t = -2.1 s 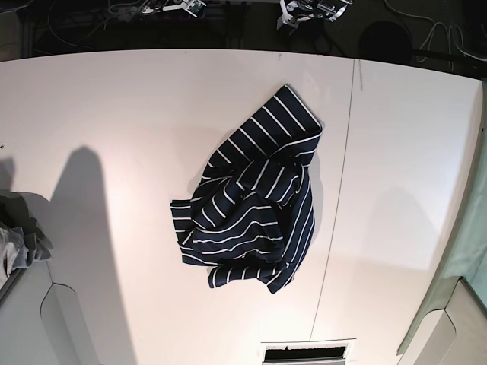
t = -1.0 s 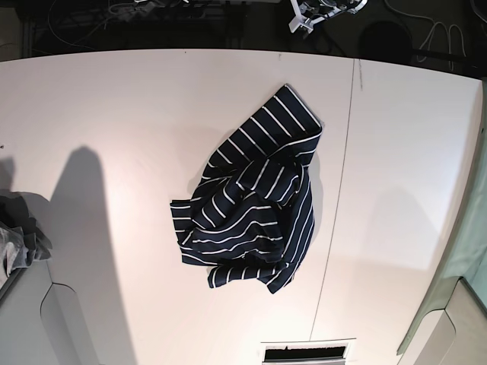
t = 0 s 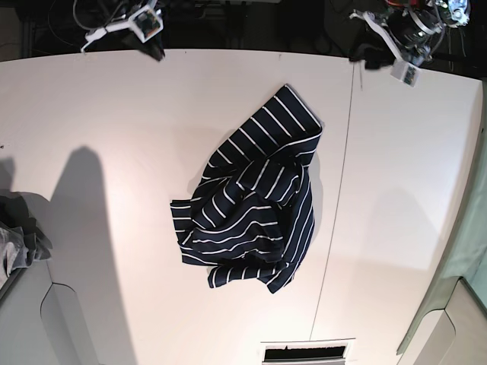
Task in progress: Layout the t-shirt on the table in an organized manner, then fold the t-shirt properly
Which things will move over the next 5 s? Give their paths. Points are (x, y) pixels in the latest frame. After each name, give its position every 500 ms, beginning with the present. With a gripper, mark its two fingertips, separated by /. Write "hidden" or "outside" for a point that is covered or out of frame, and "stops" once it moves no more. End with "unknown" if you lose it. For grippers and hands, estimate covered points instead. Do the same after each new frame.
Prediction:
navy striped t-shirt: (255, 198) (255, 198) (255, 199) (253, 201) (253, 201) (256, 201) (267, 203) (273, 207) (274, 207) (268, 209) (253, 212)
robot's left gripper: (362, 75)/(345, 67) (332, 180)/(310, 167) (296, 168)/(274, 152) (285, 165)/(263, 149) (275, 158)/(273, 157) (291, 166)/(289, 165) (348, 188)/(346, 188) (348, 205)/(346, 205) (345, 198)/(343, 197) (345, 197)/(344, 196) (429, 248)/(427, 248)
robot's right gripper: (161, 51)/(160, 51) (156, 188)/(156, 188) (230, 206)/(198, 230) (240, 212)/(215, 232) (228, 220)/(227, 221) (216, 253)/(215, 253) (123, 293)/(122, 293) (179, 247)/(179, 248) (287, 220)/(262, 235) (276, 228)/(275, 229) (149, 304)/(147, 305)

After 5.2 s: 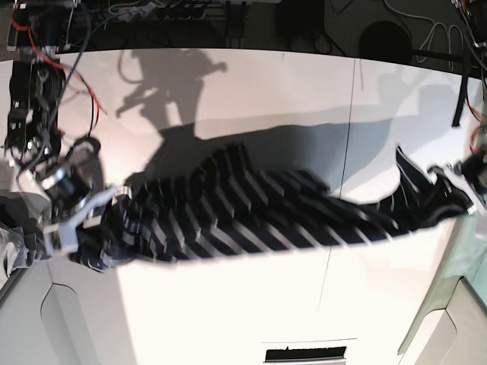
navy striped t-shirt: (247, 213) (235, 184) (230, 179) (227, 179) (229, 181) (195, 191) (167, 198) (165, 192) (165, 192) (166, 191) (190, 187)
robot's left gripper: (416, 230)/(414, 229) (401, 182)/(385, 177) (354, 196)/(336, 187) (345, 170)/(322, 160) (333, 163)/(332, 163) (379, 236)/(379, 236) (367, 240)/(367, 239) (261, 222)/(244, 212) (189, 224)/(170, 212) (175, 235)/(153, 223) (157, 229)/(132, 212)
robot's right gripper: (120, 257)/(115, 258) (121, 170)/(96, 169) (98, 206)/(74, 199) (107, 188)/(85, 180) (152, 194)/(145, 194) (110, 233)/(108, 233) (112, 236)/(94, 238) (109, 212)/(89, 211) (85, 216)/(65, 212) (82, 235)/(64, 229) (124, 222)/(105, 220)

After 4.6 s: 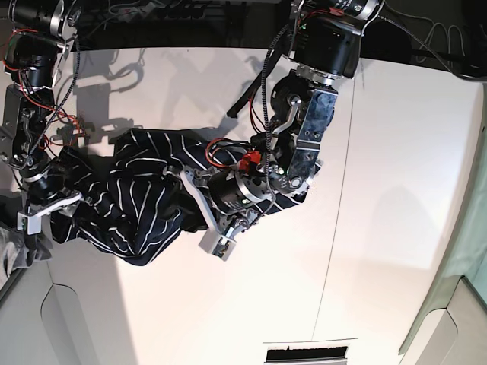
navy striped t-shirt: (167, 191) (196, 186) (233, 171) (234, 171) (234, 171) (234, 171) (234, 172) (233, 172) (223, 173) (212, 173) (210, 173)
robot's left gripper: (175, 231)/(153, 220) (156, 227)/(131, 210) (177, 228)/(152, 211) (170, 237)/(145, 216) (200, 235)/(173, 218) (208, 223)/(182, 205) (192, 221)/(189, 218) (179, 218)/(177, 215) (189, 168)/(187, 165) (195, 103)/(194, 100) (200, 116)/(193, 94)
robot's right gripper: (84, 230)/(66, 223) (136, 221)/(116, 219) (172, 195)/(153, 194) (148, 220)/(128, 219) (167, 231)/(146, 233) (172, 219)/(155, 221) (171, 219)/(159, 221) (148, 228)/(147, 229) (115, 276)/(113, 277) (89, 268)/(83, 268) (90, 249)/(73, 241)

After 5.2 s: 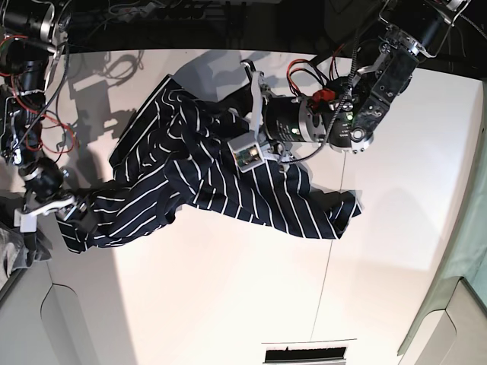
navy striped t-shirt: (209, 173) (209, 173) (209, 173) (209, 173) (203, 171) (189, 167) (189, 167) (188, 167) (188, 166) (193, 168) (206, 171)
robot's left gripper: (209, 130)/(200, 109) (199, 133)/(190, 111) (199, 133)/(190, 111) (199, 133)/(190, 111) (196, 131)/(188, 109) (190, 122)/(182, 99) (233, 174)/(220, 154) (307, 190)/(286, 182) (302, 189)/(280, 185) (301, 198)/(300, 198) (374, 216)/(373, 215)
robot's right gripper: (93, 235)/(80, 225) (167, 236)/(150, 233) (198, 205)/(177, 206) (185, 195)/(183, 195) (145, 232)/(144, 232) (42, 184)/(41, 184) (48, 177)/(33, 172) (114, 187)/(93, 188) (133, 179)/(124, 180) (125, 176)/(116, 178) (113, 179)/(104, 182)

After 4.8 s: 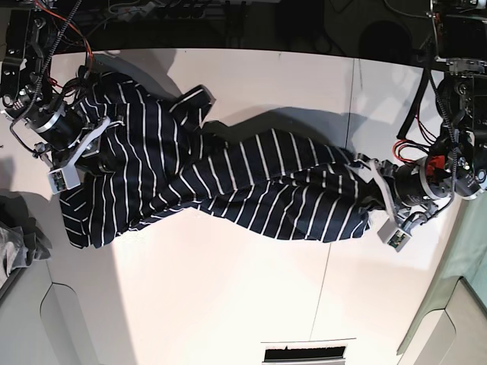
navy striped t-shirt: (201, 170) (217, 172) (223, 173) (224, 173) (225, 173) (226, 173) (226, 173) (222, 189) (221, 193) stops
robot's left gripper: (351, 207)/(350, 206) (390, 215)/(367, 202) (370, 197)/(348, 183) (369, 198)/(347, 184) (379, 187)/(357, 174) (374, 162)/(355, 148) (362, 168)/(361, 167) (399, 199)/(398, 198) (397, 193)/(395, 192) (393, 192)/(392, 191) (395, 194)/(387, 189)
robot's right gripper: (113, 176)/(105, 179) (118, 178)/(99, 183) (90, 215)/(67, 214) (120, 240)/(101, 238) (139, 224)/(120, 223) (139, 224)/(120, 222) (135, 228)/(134, 228) (102, 285)/(101, 285) (105, 219)/(104, 219) (110, 180)/(94, 183) (47, 187)/(35, 183)

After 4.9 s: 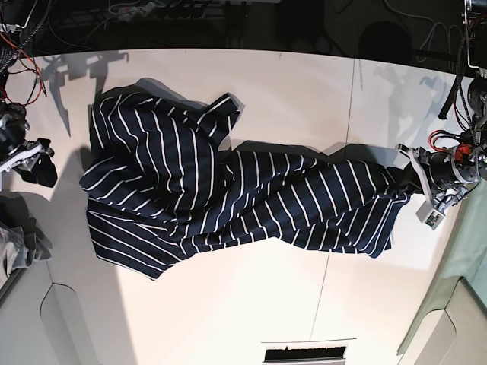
navy striped t-shirt: (219, 193) (221, 193) (220, 193) (220, 192) (219, 192) (208, 185) (196, 179) (194, 177) stops
robot's left gripper: (394, 193)/(388, 189) (417, 224)/(403, 218) (424, 243)/(404, 241) (404, 228)/(385, 228) (388, 228)/(367, 229) (372, 244)/(371, 244) (378, 263)/(377, 263) (367, 270)/(361, 270) (378, 263)/(364, 263) (401, 197)/(389, 199) (363, 192)/(357, 192)
robot's right gripper: (51, 192)/(38, 188) (46, 158)/(34, 153) (73, 122)/(58, 117) (121, 114)/(102, 111) (132, 115)/(120, 112) (124, 105)/(122, 105) (52, 109)/(50, 109) (39, 112)/(26, 111) (39, 114)/(24, 112) stops

